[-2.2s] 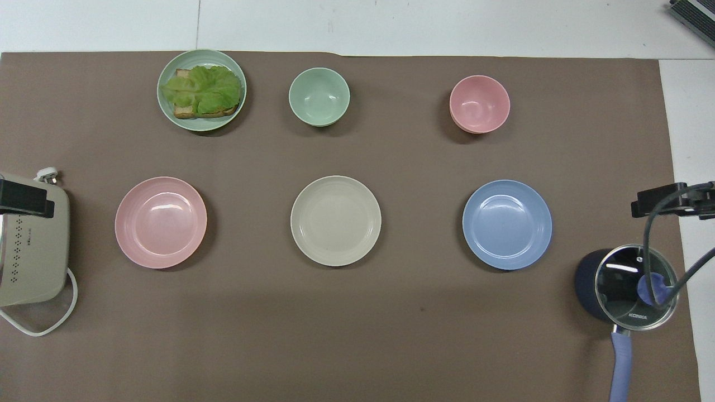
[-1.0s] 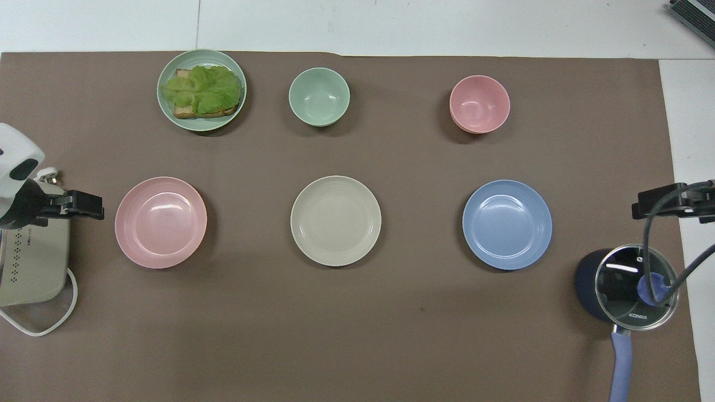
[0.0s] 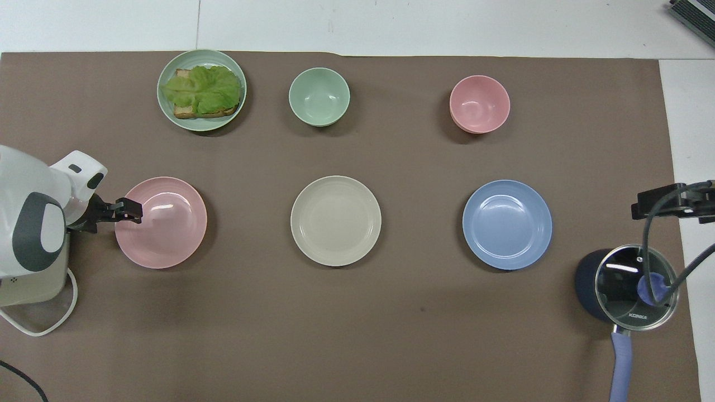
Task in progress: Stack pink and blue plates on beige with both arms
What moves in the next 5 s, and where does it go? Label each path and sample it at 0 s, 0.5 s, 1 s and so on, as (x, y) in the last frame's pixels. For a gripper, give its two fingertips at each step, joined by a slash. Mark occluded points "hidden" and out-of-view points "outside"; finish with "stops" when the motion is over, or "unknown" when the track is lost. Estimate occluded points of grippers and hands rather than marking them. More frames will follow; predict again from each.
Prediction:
pink plate: (161, 222) (162, 222) (163, 223) (175, 216) (202, 203) (271, 201) (327, 209) (330, 208) (335, 212) (335, 218) (335, 219)
robot's left gripper: (138, 216)/(96, 226) (137, 228)/(111, 235) (123, 237)/(119, 238) (119, 226)/(117, 227) (174, 212)/(172, 212) (250, 213)/(248, 214) (284, 224)/(282, 225) (292, 224)/(290, 225) (296, 227)/(294, 227) (308, 219)/(278, 232) (263, 187)/(224, 202)

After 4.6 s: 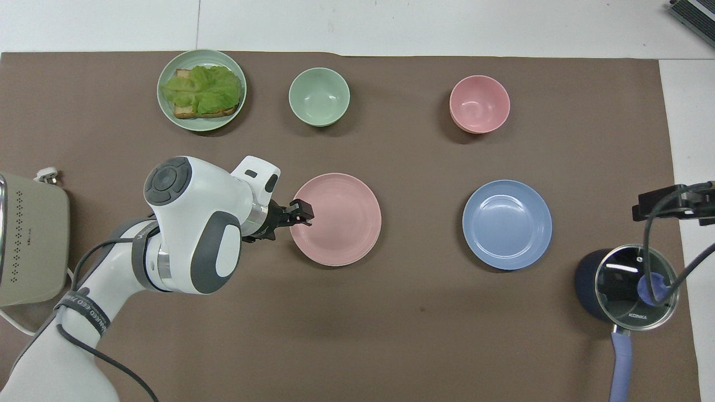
blue plate: (507, 224) (507, 224) (507, 224) (507, 224) (507, 224) (507, 224) (506, 224) (510, 204) (468, 192) (390, 187) (344, 191)
robot's left gripper: (308, 217)/(274, 231) (251, 183)/(211, 197) (152, 167)/(106, 178) (104, 170)/(53, 177) (52, 177)/outside stops
robot's right gripper: (701, 218)/(639, 213) (687, 211)/(627, 206) (632, 200)/(582, 200) (585, 195)/(544, 199) (576, 207)/(538, 214) (557, 214)/(540, 217) (549, 215)/(547, 215) (564, 195)/(562, 195) (534, 180)/(532, 180) (450, 182)/(448, 182) (385, 194)/(383, 194)

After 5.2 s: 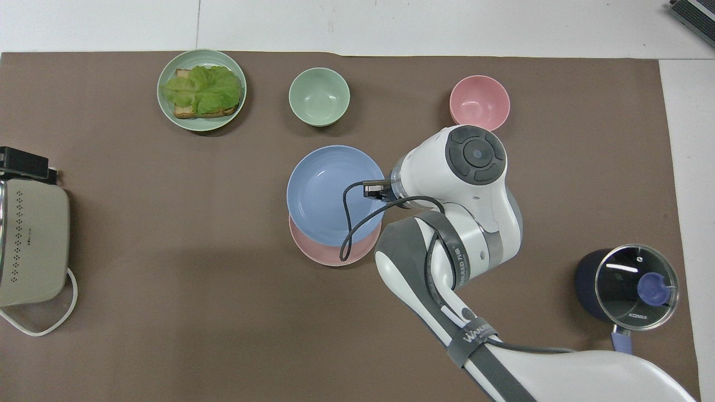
blue plate: (336, 195) (336, 205) (338, 212) (338, 214) stops
robot's right gripper: (387, 196)/(385, 196) (383, 205)/(381, 205) (385, 211)/(383, 211) (385, 213)/(383, 213) (377, 214)/(376, 213) (390, 215)/(365, 214) (424, 190)/(383, 189) (488, 158)/(444, 155) (543, 151)/(491, 145) (607, 175)/(547, 165) (662, 192)/(598, 175)

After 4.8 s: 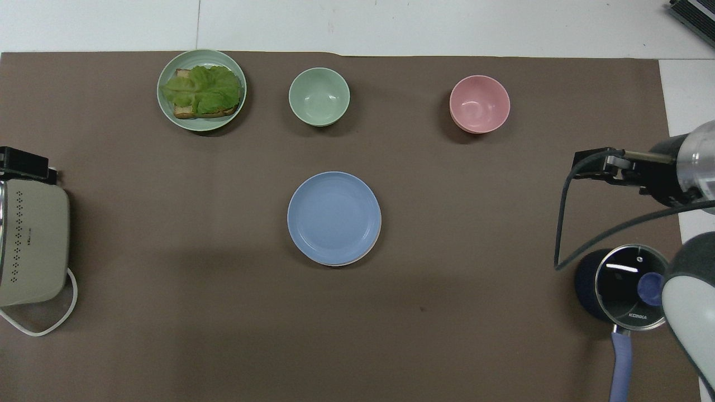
robot's right gripper: (641, 186)/(578, 171) (688, 202)/(626, 182) (701, 205)/(639, 196) (697, 204)/(635, 196) (712, 213)/(646, 207) (704, 213)/(639, 208) stops

